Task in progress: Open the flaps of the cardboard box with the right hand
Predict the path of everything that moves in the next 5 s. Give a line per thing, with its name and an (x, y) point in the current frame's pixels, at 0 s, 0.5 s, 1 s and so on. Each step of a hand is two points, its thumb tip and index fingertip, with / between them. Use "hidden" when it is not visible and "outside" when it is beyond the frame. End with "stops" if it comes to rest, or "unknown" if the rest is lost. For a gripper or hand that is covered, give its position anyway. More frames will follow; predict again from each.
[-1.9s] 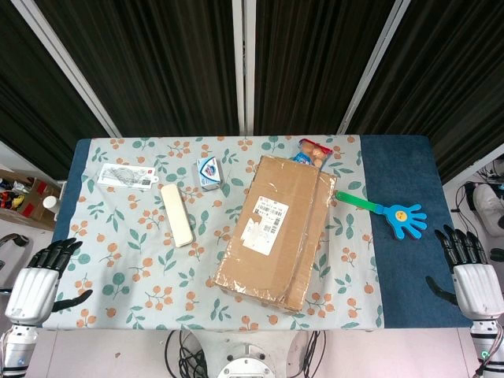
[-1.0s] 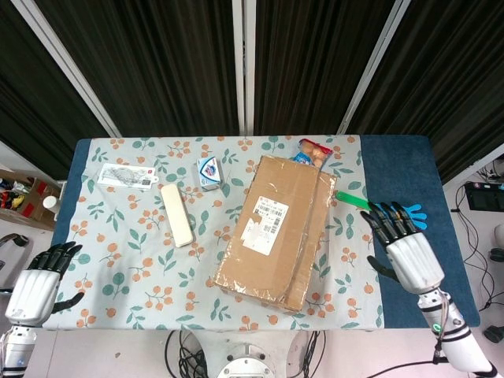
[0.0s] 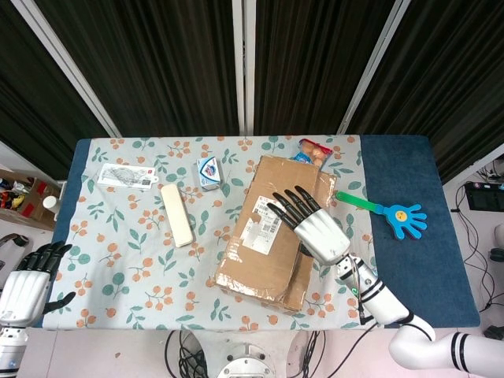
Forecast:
brown cardboard box: (276, 232) (272, 231) (265, 229) (275, 233) (275, 233) (275, 233) (275, 233) (278, 234) (280, 234) (279, 234) (283, 235)
left robot hand: (75, 293)/(72, 246) (67, 294)/(63, 245) (57, 295)/(51, 246) (56, 295)/(49, 246) (63, 295)/(56, 246) (61, 296)/(54, 247) (60, 296)/(53, 248) (62, 296)/(55, 247) (65, 295)/(60, 246) (68, 295)/(65, 246) (73, 295)/(71, 246)
right robot hand: (298, 241)/(268, 205) (263, 227)/(230, 189) (216, 207)/(188, 175) (219, 211)/(195, 186) (240, 237)/(233, 236) (238, 245)/(230, 244) (239, 249)/(231, 248) (244, 248)/(237, 247) (259, 251)/(249, 247) (286, 263)/(274, 257) (333, 277)/(322, 271)

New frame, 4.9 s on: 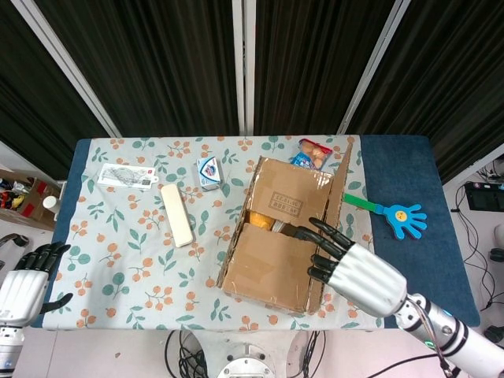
brown cardboard box: (282, 235) (289, 239) (284, 238) (284, 238) (285, 235) (285, 233) (287, 223) (286, 224) (286, 229) stops
left robot hand: (72, 295)/(70, 246) (77, 295)/(76, 246) (71, 299)/(68, 250) (65, 299)/(61, 250) (64, 299)/(58, 250) (65, 299)/(61, 250) (66, 298)/(62, 248) (71, 297)/(68, 248) (80, 295)/(80, 246) (77, 298)/(76, 250) (73, 298)/(72, 250)
right robot hand: (320, 278)/(309, 272) (384, 274)/(375, 269) (337, 235)/(317, 191) (282, 225)/(264, 183) (290, 219)/(274, 173) (302, 183)/(284, 139) (316, 134)/(308, 97) (303, 125)/(298, 87) (308, 198)/(286, 165) (312, 239)/(292, 214) (303, 243)/(279, 220)

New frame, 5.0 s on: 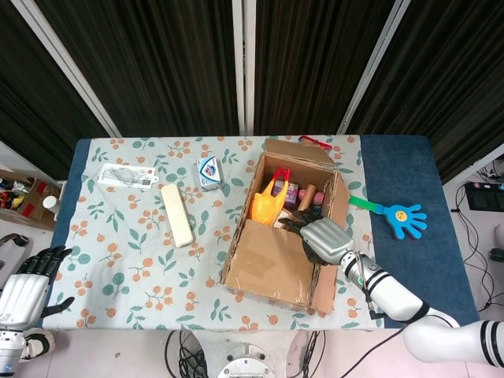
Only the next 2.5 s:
left robot hand: (73, 298)/(72, 250) (75, 298)/(74, 250) (77, 297)/(76, 249) (78, 299)/(78, 249) (82, 299)/(83, 250) (86, 299)/(87, 251)
right robot hand: (303, 243)/(279, 220) (303, 240)/(274, 216) (299, 255)/(261, 228) (290, 284)/(246, 260) (298, 296)/(252, 272) (308, 301)/(262, 277)

